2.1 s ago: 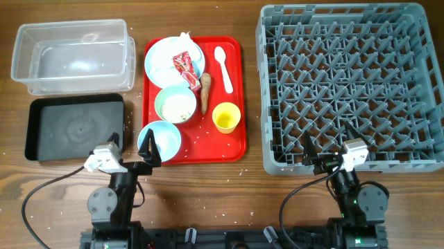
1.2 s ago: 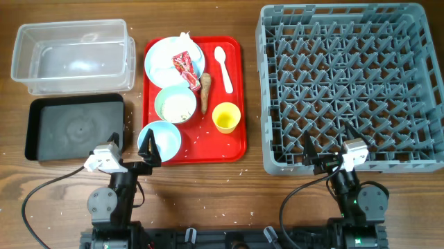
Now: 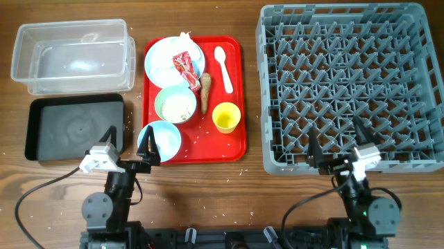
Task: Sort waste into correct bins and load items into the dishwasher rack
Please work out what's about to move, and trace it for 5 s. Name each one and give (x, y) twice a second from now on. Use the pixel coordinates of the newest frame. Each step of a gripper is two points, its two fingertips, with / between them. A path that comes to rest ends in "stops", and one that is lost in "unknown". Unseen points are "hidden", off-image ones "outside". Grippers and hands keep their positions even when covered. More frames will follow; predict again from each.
red wrapper: (186, 70) (186, 70) (185, 70) (184, 70) (182, 70) (150, 62) (94, 52) (103, 67) stops
white crumpled napkin: (176, 54) (176, 54) (177, 54) (177, 53) (178, 52) (151, 37) (79, 35) (82, 64) stops
robot's left gripper: (115, 126)/(149, 126) (112, 94)/(149, 92) (138, 48)/(174, 50) (163, 36)/(193, 46) (175, 60)/(187, 64) (164, 31)/(164, 31) (80, 47)/(89, 43) (81, 51)/(111, 38) (180, 71)/(202, 73) (198, 84)/(217, 85) (196, 87)/(214, 88)
robot's right gripper: (311, 128)/(353, 116) (321, 112)/(367, 99) (315, 98)/(355, 89) (301, 107)/(335, 102) stops

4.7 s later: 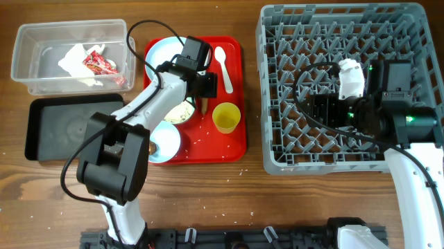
brown carrot: (205, 92) (205, 92) (207, 93) (116, 112) (72, 128) (88, 127) (96, 124) (96, 122) stops
light blue bowl: (158, 142) (156, 144) (158, 142) (158, 142) (158, 142) (158, 142) (158, 142) (159, 142) (159, 142) (147, 134) (116, 115)
brown food scrap: (151, 147) (148, 149) hidden hidden (151, 148) (151, 148) (151, 148) hidden hidden hidden (103, 111)
light green bowl: (175, 105) (171, 106) (162, 104) stops
white rice: (176, 109) (172, 109) (164, 107) (164, 107) (164, 107) (164, 107) (164, 107) hidden hidden hidden (162, 107)
robot's left gripper: (195, 86)/(214, 87) (196, 87)/(214, 88) (210, 89)/(211, 89) (145, 76)/(147, 75) (67, 128)/(68, 125) (72, 135)/(80, 117) (169, 111)/(183, 109) (183, 138)/(198, 138) (176, 138)/(186, 137) (179, 145)/(179, 145) (170, 101)/(170, 101)

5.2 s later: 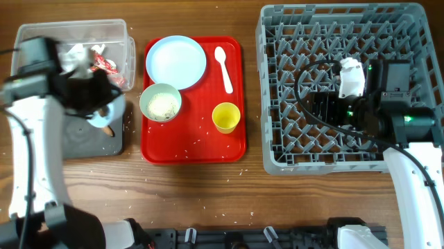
light blue bowl: (104, 107) (86, 107) (69, 107) (75, 112) (118, 125) (161, 138) (170, 141) stops
brown food scrap: (103, 111) (87, 123) (71, 136) (62, 145) (64, 146) stops
light green bowl: (161, 103) (161, 103) (161, 103) (161, 103) (161, 103) (161, 103) hidden (160, 103) (154, 103) (120, 107) (86, 110)
white rice: (162, 107) (162, 107) (162, 107) (162, 107) (162, 107) (162, 107) hidden (162, 107) (156, 109) (122, 121) (88, 134)
robot's left gripper: (121, 91)/(121, 91) (77, 100)/(77, 100) (58, 90)/(58, 90) (68, 88)/(68, 88) (181, 128)/(181, 128) (182, 143)/(200, 143) (174, 89)/(196, 88) (181, 102)/(186, 102) (182, 88)/(182, 88) (114, 83)/(114, 83) (77, 100)/(77, 99)

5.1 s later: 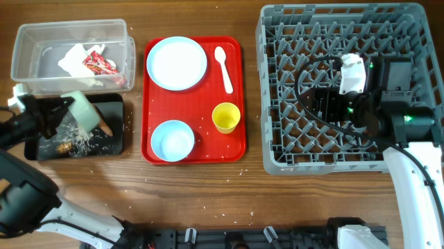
light green bowl: (82, 111) (74, 105) (74, 102) (107, 102) (152, 103) (162, 104) stops
white rice: (83, 136) (78, 133) (74, 131) (73, 129) stops
yellow cup: (226, 118) (226, 118) (226, 118) (226, 118) (226, 118) (226, 118) (227, 118) (227, 104) (225, 76) (224, 77) (243, 78)
robot's left gripper: (74, 99)/(74, 99) (45, 92)/(45, 92) (47, 93)/(47, 93) (157, 82)/(157, 82) (185, 104)/(187, 105) (195, 92)/(215, 92) (212, 119)/(221, 120) (218, 104)/(218, 104) (218, 81)/(218, 81) (222, 83)/(222, 83) (222, 88)/(223, 79)
robot's right gripper: (301, 98)/(334, 95) (301, 98)/(334, 95) (300, 99)/(333, 96) (300, 98)/(333, 96) (300, 98)/(333, 96) (300, 98)/(333, 96) (300, 98)/(333, 96) (288, 93)/(317, 88) (242, 91)/(248, 69) (232, 89)/(234, 72) (248, 77)/(251, 65)

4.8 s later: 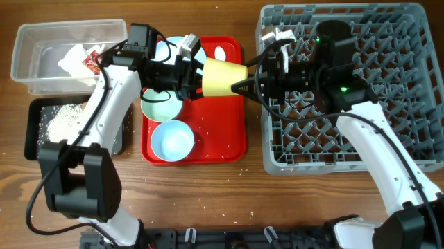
light blue bowl: (173, 141) (173, 141) (173, 141) (173, 141) (173, 141) (176, 141) (204, 122) (285, 43) (305, 16) (291, 34) (280, 45)
yellow cup: (224, 77) (280, 79) (313, 133) (309, 135) stops
robot's left gripper: (223, 87)/(223, 79) (207, 93)/(218, 87) (177, 95)/(197, 91) (175, 95)/(195, 91) (129, 75)/(150, 66) (64, 89)/(90, 63) stops
robot's right gripper: (233, 88)/(234, 73) (283, 81)/(298, 83) (307, 128)/(330, 132) (296, 132)/(332, 137) (232, 86)/(262, 83) (189, 140)/(201, 136) (226, 119)/(226, 119) (333, 26)/(333, 26) (314, 20)/(314, 20) (301, 34)/(306, 33) (267, 46)/(289, 37)

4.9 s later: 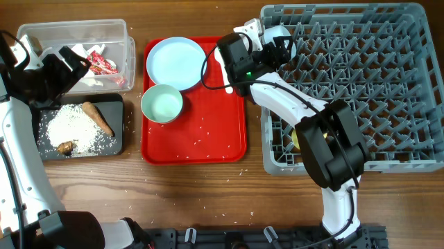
light green bowl: (162, 104) (162, 104) (162, 104) (170, 105) (188, 109) (287, 68) (316, 60) (300, 75) (284, 90) stops
robot's right gripper: (270, 46)/(292, 38) (192, 76)/(215, 68) (178, 107)/(187, 106) (189, 109)/(193, 108) (211, 105)/(211, 105) (357, 68)/(358, 68) (320, 68)/(320, 68) (307, 79)/(308, 79) (266, 99)/(289, 88) (187, 52)/(213, 45) (193, 79)/(211, 83)

